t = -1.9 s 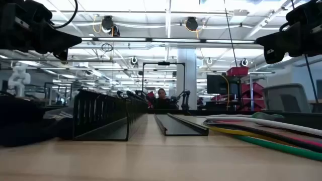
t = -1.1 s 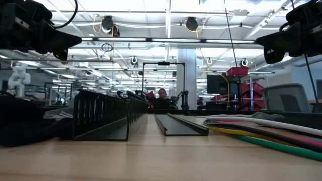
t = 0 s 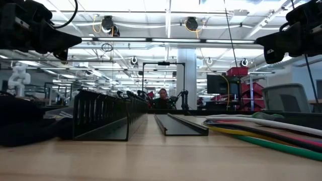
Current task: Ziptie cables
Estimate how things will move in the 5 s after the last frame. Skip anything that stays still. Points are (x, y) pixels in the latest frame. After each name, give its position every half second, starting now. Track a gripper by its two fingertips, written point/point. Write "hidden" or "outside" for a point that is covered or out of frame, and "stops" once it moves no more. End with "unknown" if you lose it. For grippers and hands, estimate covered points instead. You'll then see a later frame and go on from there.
robot's left gripper: (81, 43)/(81, 43) (81, 43)/(81, 43) (81, 43)/(81, 43) (82, 36)/(82, 36) stops

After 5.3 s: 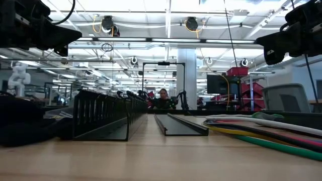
black slotted cable duct: (110, 115) (110, 115) (110, 115) (110, 115) (110, 115) (110, 115) (110, 115) (110, 115) (110, 115) (110, 115) (91, 112)
robot's left gripper: (82, 37)/(82, 37) (82, 37)/(82, 37) (82, 37)/(82, 37) (82, 33)/(82, 33) outside outside (137, 30)/(139, 27) (145, 76)/(149, 69) (123, 84)/(131, 81) (119, 107)/(128, 105) (111, 109)/(117, 110)
robot's right gripper: (255, 41)/(255, 41) outside outside outside outside outside (215, 40)/(215, 42) (226, 62)/(227, 64) stops

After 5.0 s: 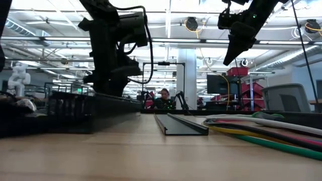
black slotted cable duct: (91, 112) (94, 109) (95, 109) (95, 109) (95, 109) (95, 109) (95, 109) (95, 109) (96, 109) (96, 109) (78, 109)
flat black duct cover: (178, 125) (150, 124) (145, 124) (145, 124) (145, 124) (145, 124) (148, 124) (154, 125) (157, 125) (157, 125) (127, 122)
robot's left gripper: (111, 109)/(117, 110) (126, 98)/(128, 99) (151, 74)/(155, 72) (157, 68)/(162, 63) (143, 80)/(150, 76) (117, 71)/(123, 68) (99, 71)/(103, 72) (99, 70)/(104, 70) (135, 66)/(142, 61) (153, 106)/(161, 103) (128, 121)/(132, 123)
robot's right gripper: (224, 64)/(226, 65) (224, 64)/(226, 65) (225, 64)/(227, 65) (234, 69)/(235, 69) (226, 86)/(227, 85) (205, 110)/(205, 110) (189, 121)/(189, 121) (161, 106)/(161, 106) (179, 61)/(179, 61) (211, 39)/(211, 39) (214, 40)/(214, 40)

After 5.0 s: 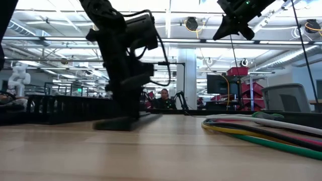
flat black duct cover: (127, 122) (107, 119) (104, 119) stops
black zip tie: (195, 117) (195, 117) (195, 117) (195, 117) (195, 117) (195, 117) (195, 117) (194, 117) (194, 116) (195, 116) (199, 105)
robot's left gripper: (128, 121)/(132, 123) (121, 105)/(121, 105) (159, 55)/(159, 54) (160, 69)/(164, 68) (147, 74)/(151, 73) (145, 67)/(149, 65) (143, 67)/(147, 64) (143, 67)/(147, 64) (140, 68)/(144, 66) stops
robot's right gripper: (214, 40)/(214, 40) (213, 39)/(213, 39) (215, 33)/(215, 33) (216, 64)/(218, 65) (194, 97)/(198, 101) (194, 111)/(197, 116) (188, 110)/(190, 115) (187, 115)/(187, 115) (184, 114)/(185, 116) (184, 122)/(185, 122) (185, 102)/(185, 102)

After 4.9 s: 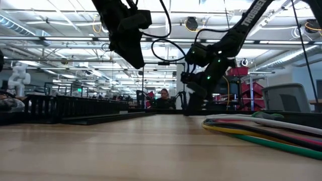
black zip tie: (197, 115) (206, 64) (201, 41) (183, 32) (182, 30) (181, 32) (182, 32) (181, 31) (181, 32) (166, 16) hidden
robot's left gripper: (139, 68)/(143, 67) (160, 66)/(165, 64) (169, 33)/(170, 22) (170, 21)/(171, 11) (180, 12)/(181, 3) (180, 12)/(181, 4) (180, 5)/outside (179, 5)/(180, 5) (181, 8)/(181, 8) (180, 2)/(180, 2) outside
robot's right gripper: (187, 113)/(187, 113) (183, 54)/(183, 54) (175, 3)/(175, 3) outside outside outside outside outside outside outside outside

